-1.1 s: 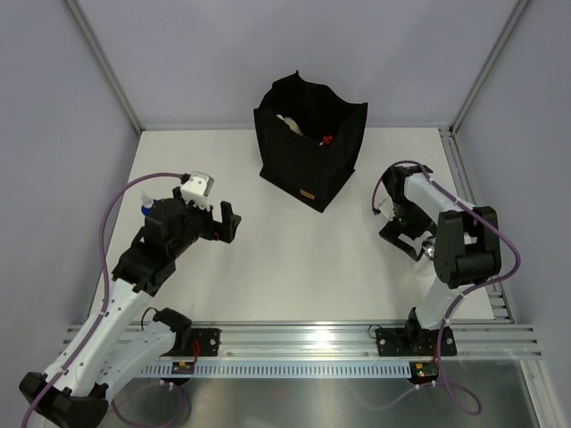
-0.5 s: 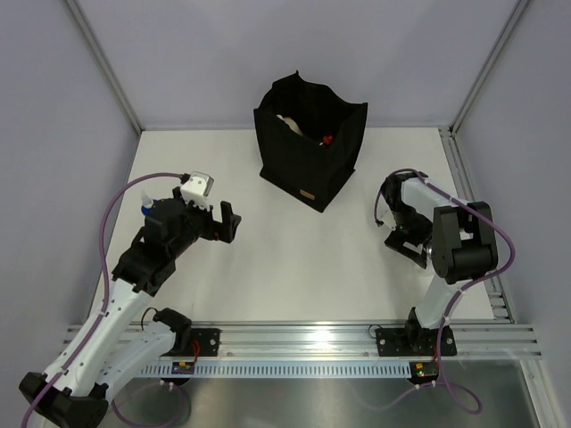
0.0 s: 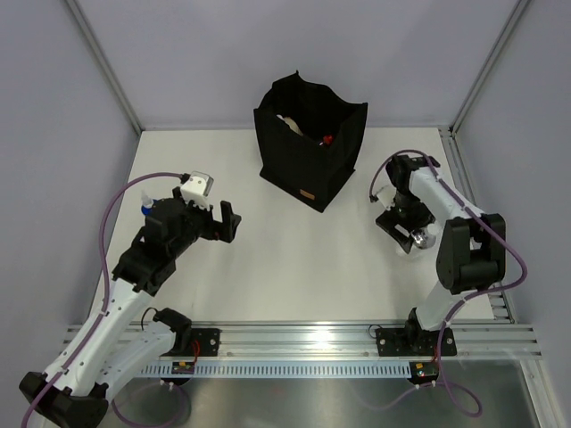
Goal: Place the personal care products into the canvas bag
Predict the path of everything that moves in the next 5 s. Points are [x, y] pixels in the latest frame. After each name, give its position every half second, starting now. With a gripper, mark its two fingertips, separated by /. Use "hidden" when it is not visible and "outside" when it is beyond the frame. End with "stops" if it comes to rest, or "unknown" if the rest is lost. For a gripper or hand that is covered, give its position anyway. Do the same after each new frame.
shiny silver bottle: [418, 239] [379, 164] [332, 124] [312, 101] hidden hidden hidden hidden hidden hidden hidden
robot's left gripper: [210, 207]/[240, 216] [210, 208]/[241, 217] [211, 209]/[241, 218] [210, 209]/[241, 218] [210, 209]/[240, 217] [207, 210]/[238, 217] [192, 215]/[224, 215] [179, 231]/[211, 222] [169, 245]/[198, 230] [152, 229]/[180, 216] [143, 215]/[167, 202]
robot's right gripper: [408, 251]/[426, 234] [368, 173]/[386, 156] [320, 122]/[337, 111] [301, 109]/[321, 99] [291, 131]/[311, 122] [296, 126]/[318, 109] [335, 124]/[359, 103] [361, 207]/[380, 187] [368, 222]/[387, 202] stops

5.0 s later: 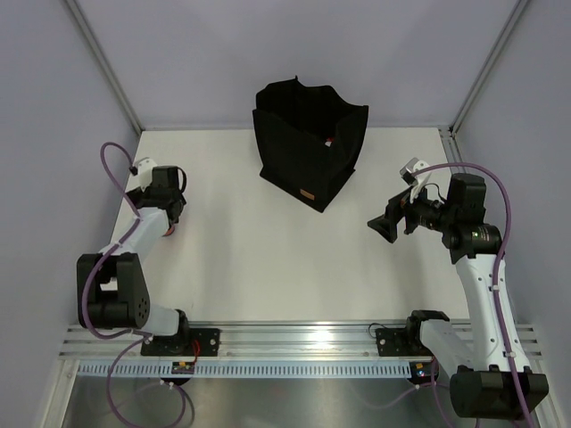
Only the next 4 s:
orange and blue pump bottle: [156, 216] [168, 208] [221, 170] [283, 95] [302, 119] [298, 127] [294, 130] stops
robot's left gripper: [143, 215]/[167, 202] [148, 212]/[165, 203] [206, 163]/[227, 161] [262, 81]/[283, 79] [291, 104]/[309, 103] [294, 92]/[321, 93] [253, 75]/[285, 81] [205, 196]/[237, 207] [195, 214]/[227, 224]
robot's right gripper: [369, 222]/[389, 201] [370, 221]/[390, 201] [372, 220]/[392, 200] [374, 219]/[395, 201] [375, 219]/[396, 201] [374, 220]/[395, 202] [376, 219]/[397, 203] [395, 204]/[423, 194] [411, 199]/[445, 198]

